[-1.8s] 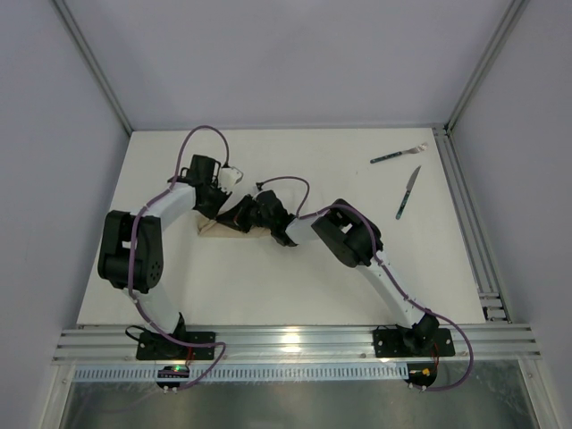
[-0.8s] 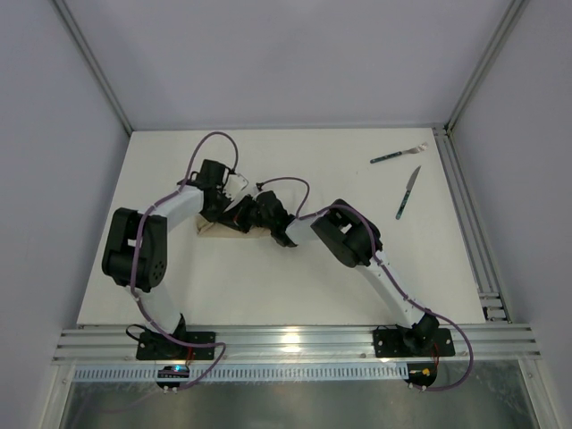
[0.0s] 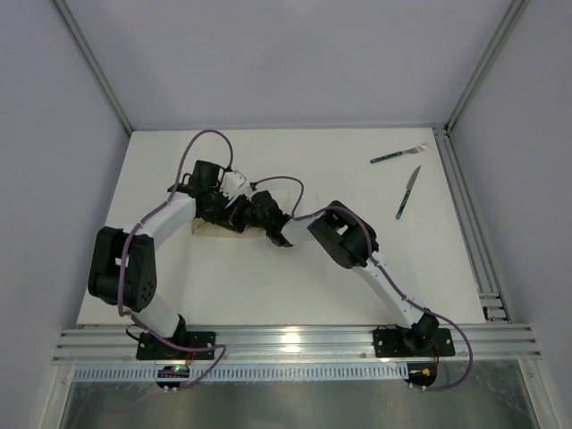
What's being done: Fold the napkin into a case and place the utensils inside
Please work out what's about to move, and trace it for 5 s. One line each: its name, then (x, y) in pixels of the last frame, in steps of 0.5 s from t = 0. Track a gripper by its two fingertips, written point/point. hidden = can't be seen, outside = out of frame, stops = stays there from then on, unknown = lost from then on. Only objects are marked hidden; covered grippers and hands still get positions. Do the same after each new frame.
robot's left gripper: (212, 215)/(212, 215) (207, 218)/(207, 218) (211, 225)/(212, 226) (211, 221)/(211, 221) (211, 219)/(211, 219) (211, 219)/(211, 219) (211, 219)/(211, 219) (209, 217)/(211, 219) (222, 206)/(227, 210) (243, 204)/(249, 210) (242, 207)/(246, 210)
robot's right gripper: (210, 221)/(210, 221) (208, 217)/(208, 217) (209, 214)/(209, 215) (225, 213)/(229, 217) (257, 208)/(268, 208) (263, 216)/(273, 211) (262, 220)/(267, 218) (264, 221)/(264, 221) stops

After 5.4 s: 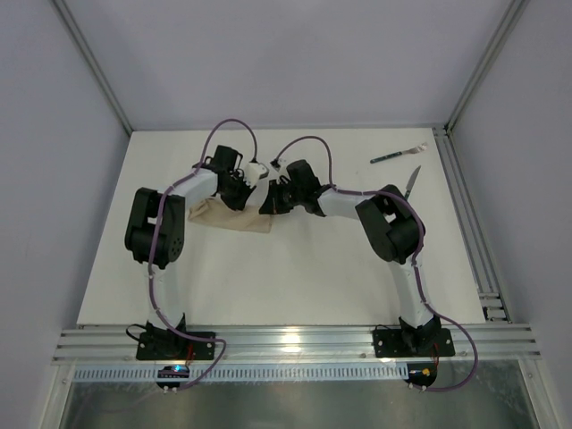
beige folded napkin: (230, 214) (231, 215) (233, 216) (234, 216) (236, 215) (237, 218) (245, 238) (253, 257) stops
robot's left gripper: (243, 208)/(244, 209) (241, 207)/(243, 210) (224, 195)/(231, 201) (225, 216)/(230, 221) (225, 215)/(231, 220) (226, 215)/(231, 220) (229, 220)/(235, 226) (212, 221)/(220, 227) (221, 242)/(227, 249) (224, 238)/(230, 247) (226, 248)/(228, 252)
robot's right gripper: (261, 212)/(261, 212) (265, 211)/(265, 211) (267, 211)/(267, 211) (264, 212)/(267, 212) (267, 201)/(282, 198) (267, 210)/(274, 209) (274, 226)/(274, 226) (294, 259)/(294, 259) stops

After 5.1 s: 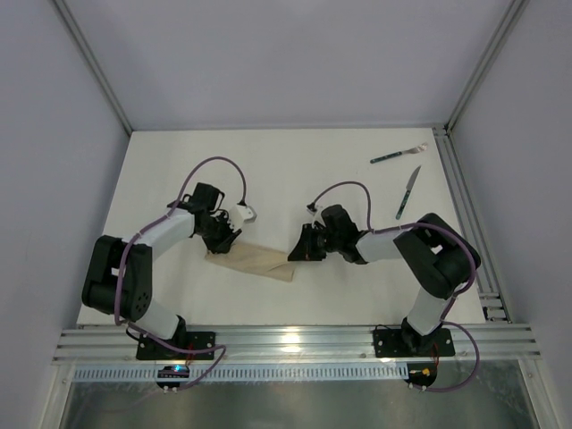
robot's left gripper: (226, 249)/(228, 251) (227, 249)/(227, 249) (227, 248)/(227, 248) (227, 248)/(228, 249) (226, 246)/(230, 252) (224, 254)/(226, 257) (223, 250)/(226, 254) (212, 238)/(218, 244) (213, 240)/(216, 244) (215, 243)/(215, 243) (218, 246)/(218, 246)
robot's right gripper: (290, 257)/(292, 258) (278, 228)/(286, 225) (247, 253)/(248, 253) (235, 251)/(238, 252) (231, 247)/(234, 249) (229, 245)/(233, 248) (227, 245)/(227, 245) (227, 245)/(227, 245) (227, 245)/(227, 245) (225, 247)/(228, 250) (222, 246)/(222, 246)

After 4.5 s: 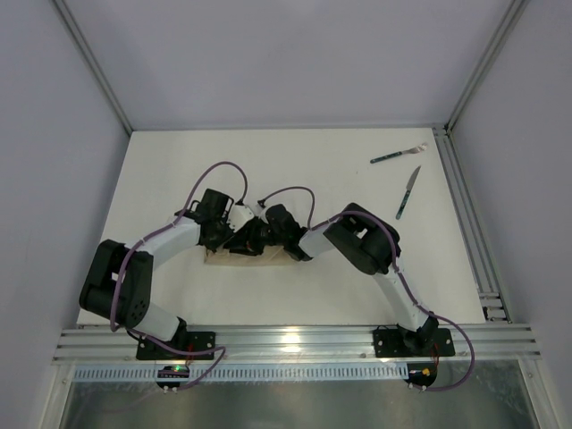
beige folded napkin: (249, 251) (248, 252) (247, 248) (247, 246) (245, 246) (244, 246) (241, 245) (236, 241) (233, 239) stops
robot's left gripper: (215, 243)/(215, 243) (218, 245)/(218, 245) (219, 244)/(219, 244) (221, 243)/(221, 243) (217, 241)/(217, 241) (217, 241)/(217, 241) (214, 240)/(214, 240) (212, 237)/(212, 237) (209, 233)/(209, 233) (207, 227)/(207, 227) (208, 227)/(208, 227)
robot's right gripper: (225, 247)/(228, 250) (222, 245)/(222, 245) (222, 239)/(222, 239) (222, 235)/(223, 236) (226, 235)/(229, 238) (222, 243)/(224, 244) (217, 239)/(217, 239) (211, 232)/(211, 232) (210, 225)/(212, 228) (222, 228)/(222, 229) (211, 229)/(212, 230)

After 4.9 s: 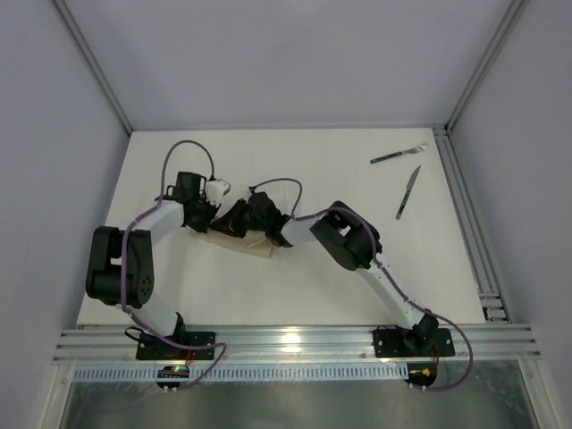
robot's left gripper: (208, 227)/(208, 227) (205, 223)/(205, 223) (202, 225)/(202, 225) (198, 220)/(200, 221) (197, 217)/(198, 218) (197, 217)/(198, 217) (197, 216)/(197, 216) (196, 215)/(199, 217) (196, 215)/(202, 219) (199, 212)/(206, 221) (197, 205)/(203, 215)
robot's right gripper: (212, 227)/(213, 228) (205, 227)/(206, 228) (202, 220)/(202, 220) (210, 219)/(212, 222) (229, 203)/(238, 204) (231, 214)/(242, 212) (225, 227)/(229, 227) (227, 229)/(227, 229) (232, 230)/(233, 230) stops

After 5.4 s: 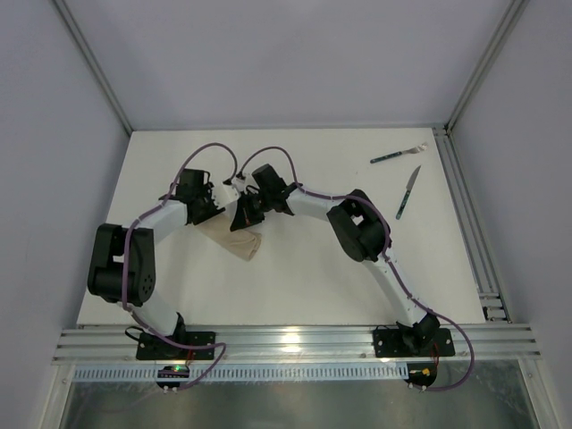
beige folded napkin: (229, 234) (230, 234) (230, 234) (228, 234) (227, 233) (255, 223) (286, 216) (290, 225) (295, 235) stops
robot's left gripper: (196, 203)/(202, 215) (199, 207)/(200, 208) (199, 204)/(200, 206) (200, 197)/(209, 207) (201, 208)/(202, 210) (179, 197)/(182, 199) (159, 195)/(164, 198) (157, 194)/(162, 197) (155, 193)/(161, 197) (161, 199)/(168, 203) (204, 190)/(212, 197)
robot's right gripper: (233, 231)/(233, 231) (233, 231)/(233, 231) (233, 231)/(233, 231) (233, 232)/(233, 232) (233, 232)/(233, 232) (255, 223)/(255, 223) (323, 200)/(323, 200) (318, 213)/(318, 213) (294, 245)/(294, 244) (264, 265)/(272, 249) (306, 217)/(306, 217)

